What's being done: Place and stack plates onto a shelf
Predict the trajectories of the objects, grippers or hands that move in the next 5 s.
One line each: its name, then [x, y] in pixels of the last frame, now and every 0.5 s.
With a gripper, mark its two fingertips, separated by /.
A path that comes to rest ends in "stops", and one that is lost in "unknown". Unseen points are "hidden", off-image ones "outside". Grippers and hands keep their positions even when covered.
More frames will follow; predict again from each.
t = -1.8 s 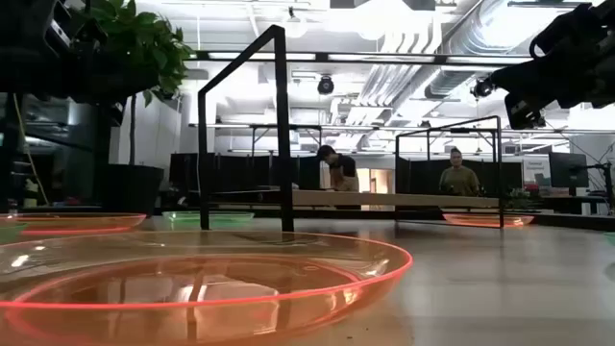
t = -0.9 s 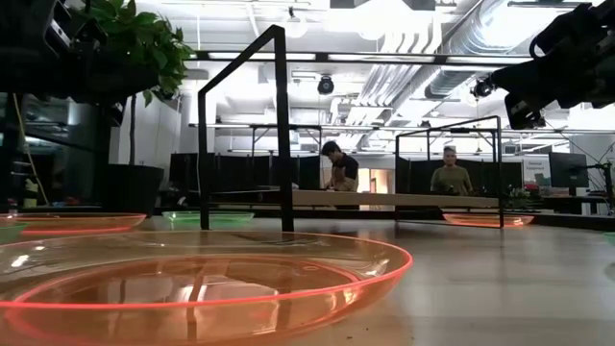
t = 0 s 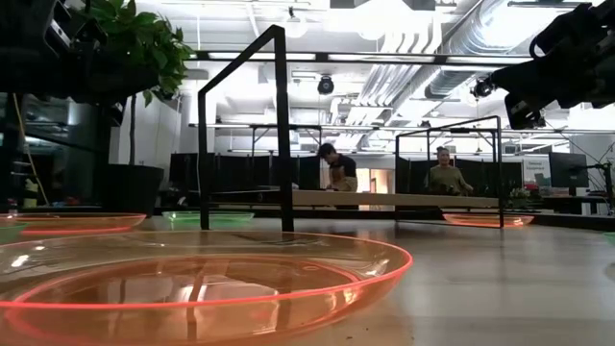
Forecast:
robot's right gripper: [494, 79]/[494, 80] [494, 79]/[494, 79] [494, 79]/[494, 79] [494, 79]/[494, 79] [478, 87]/[478, 87] [496, 10]/[496, 10] [485, 19]/[485, 19] [492, 116]/[513, 120] [516, 184]/[547, 187] [511, 212]/[541, 221] [518, 220]/[537, 226]

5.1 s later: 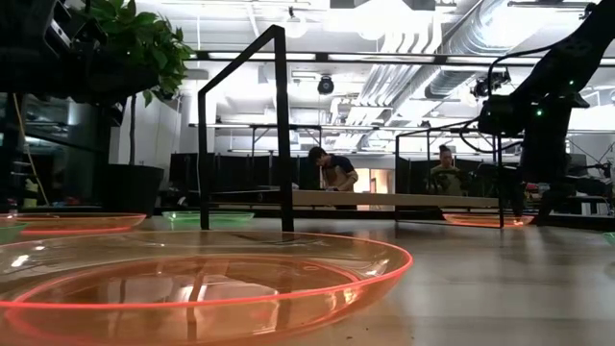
orange plastic plate: [488, 220] [490, 216] [485, 218] [480, 219] [479, 219] [479, 219] [482, 219] [466, 201] [461, 175] [446, 131] [421, 81]
robot's right gripper: [519, 222]/[536, 227] [530, 223]/[532, 224] [518, 200]/[518, 200] [516, 193]/[516, 193] [517, 207]/[537, 213] [506, 220]/[523, 226] [522, 220]/[522, 220] [503, 190]/[503, 190] [498, 165]/[498, 165] [481, 128]/[481, 128] [441, 69]/[441, 69]

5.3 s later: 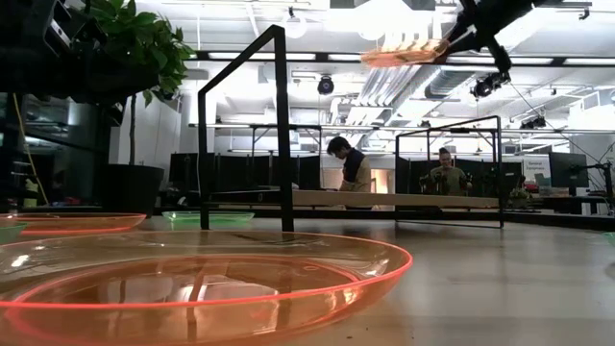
orange plastic plate: [406, 54] [404, 95] [416, 148] [419, 168] [419, 179] [417, 190] stops
robot's right gripper: [434, 54]/[434, 54] [435, 95]/[435, 95] [465, 132]/[465, 132] [461, 160]/[461, 160] [460, 163]/[462, 164] [451, 163]/[472, 169] [537, 117]/[553, 134] outside outside outside outside

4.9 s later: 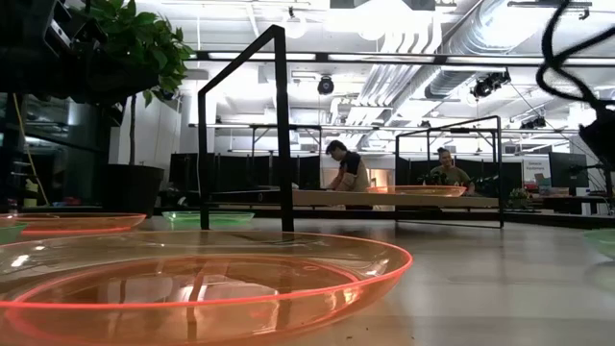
green plastic plate: [604, 242] [595, 253] [595, 253] [594, 253] [592, 256] [570, 248] [471, 195] [372, 142] [331, 163] [321, 180] [319, 185]
robot's right gripper: outside outside outside outside outside outside outside [408, 124]/[408, 124] [381, 153]/[381, 153] [370, 165]/[371, 166] [360, 150]/[381, 166]

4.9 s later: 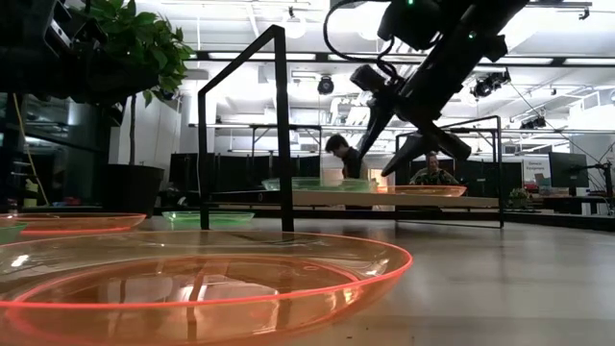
orange plastic plate: [69, 223] [69, 223] [69, 223] [69, 223] [69, 223] [69, 223] [69, 223] [63, 220] [42, 152] [188, 95] [318, 59]
robot's left gripper: [162, 62]/[162, 62] [162, 62]/[162, 62] [163, 53]/[163, 53] outside [76, 107]/[78, 89] [95, 171]/[106, 165] [83, 206]/[95, 210] [76, 196]/[77, 196] [7, 46]/[7, 46] outside [308, 26]/[308, 26]
robot's right gripper: [360, 158]/[381, 172] [381, 83]/[396, 99] [425, 36]/[436, 54] [431, 34]/[443, 53] [437, 46]/[449, 62] [440, 51]/[453, 67] [442, 54]/[455, 69] [442, 54]/[455, 70] [442, 54]/[455, 69] [440, 51]/[453, 67] [426, 13]/[435, 33]

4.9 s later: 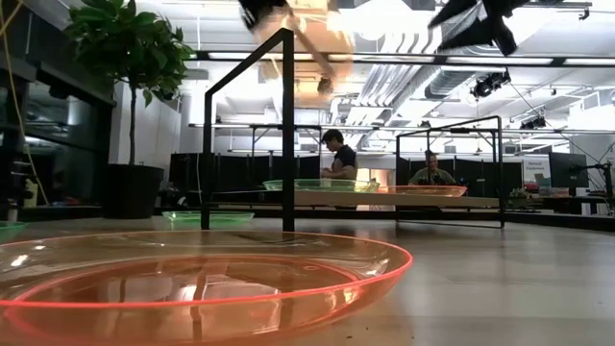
orange plastic plate: [304, 50] [376, 93] [416, 136] [414, 171] [418, 187] [418, 189] [418, 189] [418, 189] [418, 189] [418, 189] hidden
orange plastic plate: [187, 286] [187, 286] [187, 286] [187, 286] [187, 286] [187, 286] [187, 286] [187, 286] [187, 286] [187, 286] [168, 213]
robot's left gripper: outside [370, 83]/[370, 83] [402, 122]/[402, 122] [396, 144]/[397, 145] [390, 137]/[394, 141] [330, 14]/outside outside outside stops
robot's right gripper: [430, 29]/[440, 48] outside outside outside outside outside outside/[404, 4] [436, 1]/[441, 42] [401, 101]/[442, 155] [328, 223]/[394, 272] [357, 284]/[363, 287]

